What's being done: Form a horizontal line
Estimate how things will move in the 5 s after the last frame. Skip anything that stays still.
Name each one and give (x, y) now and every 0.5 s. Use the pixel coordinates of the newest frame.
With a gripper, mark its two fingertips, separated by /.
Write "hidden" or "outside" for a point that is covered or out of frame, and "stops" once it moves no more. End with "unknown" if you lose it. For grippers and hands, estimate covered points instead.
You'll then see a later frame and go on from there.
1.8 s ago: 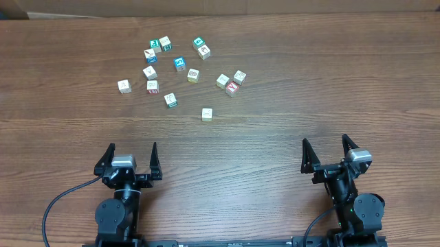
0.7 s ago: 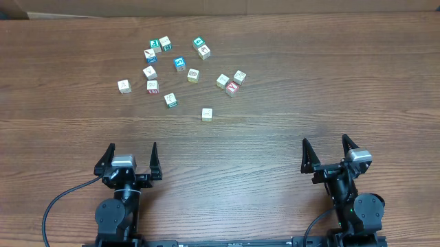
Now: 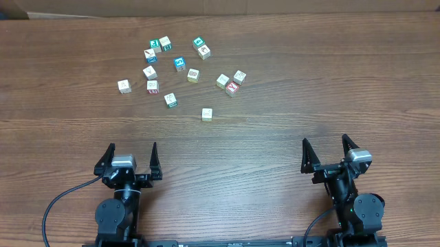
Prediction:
robot's left gripper: (115, 145)/(152, 144) (115, 145)/(152, 144) (115, 145)/(152, 144) (115, 145)/(152, 144) (116, 141)/(154, 142) (107, 137)/(157, 155) (75, 114)/(138, 138) (83, 45)/(142, 67) (115, 39)/(160, 52) (128, 39)/(128, 39) (121, 51)/(157, 47)

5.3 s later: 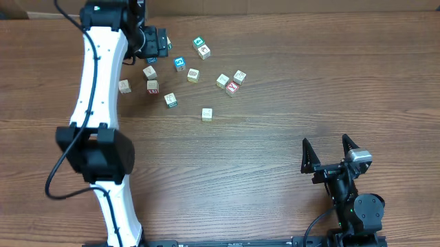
white wooden letter block: (150, 72) (150, 72) (150, 73) (151, 74) (151, 74) (152, 74) (152, 74) (152, 75) hidden (162, 89) (185, 113)
robot's left gripper: (134, 56)/(165, 51) (144, 62)/(163, 59) (142, 72)/(160, 68) (141, 70)/(158, 65) (144, 77)/(158, 72) (146, 74)/(156, 71) (146, 72)/(157, 70) (147, 72)/(155, 71) (139, 48)/(147, 46) (146, 74)/(153, 72) (192, 113)/(198, 114)

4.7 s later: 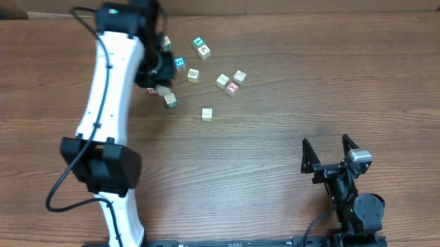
white wooden letter block: (162, 89) (200, 129) hidden hidden hidden hidden hidden hidden hidden hidden hidden
white block with yellow side: (207, 115) hidden hidden hidden hidden (208, 95) stops
robot's left gripper: (165, 89)/(172, 88) (201, 130)/(207, 131) (208, 131)/(213, 132) (207, 116)/(212, 117) (198, 93)/(204, 94) (184, 96)/(191, 96) (173, 118)/(179, 117) (176, 146)/(182, 145) (178, 149)/(184, 147) (180, 152)/(185, 150) (181, 147)/(187, 147)

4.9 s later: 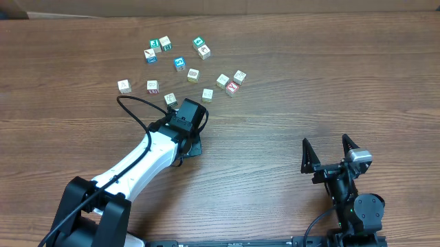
robot's left gripper: (181, 148)/(187, 147) (181, 147)/(188, 146) (181, 147)/(189, 146) (182, 144)/(189, 143) (182, 146)/(190, 145) (176, 147)/(195, 145) (171, 77)/(193, 74) (177, 35)/(200, 33) (231, 80)/(232, 81) (236, 97)/(237, 97) (206, 77)/(211, 77)

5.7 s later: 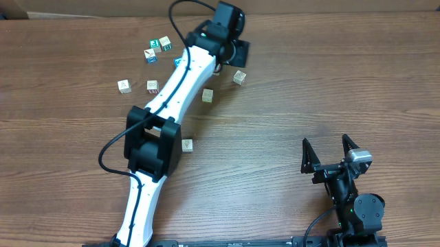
robot's left gripper: (229, 53)/(247, 56) (233, 73)/(251, 76) (234, 75)/(246, 78) (233, 74)/(245, 77) (235, 70)/(245, 73) (234, 74)/(243, 76) (234, 75)/(241, 77) (229, 49)/(236, 50) (197, 84)/(205, 85) (218, 127)/(224, 127) (214, 140)/(219, 139)

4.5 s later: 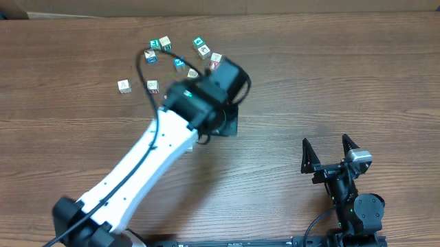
robot's left gripper: (218, 127)/(224, 127) (214, 140)/(219, 139) (207, 141)/(212, 140) (206, 144)/(211, 143) (206, 144)/(212, 143) (206, 144)/(212, 143) (206, 143)/(211, 142) (205, 143)/(210, 142) (201, 146)/(211, 144) (216, 123)/(217, 123) (224, 134)/(224, 134)

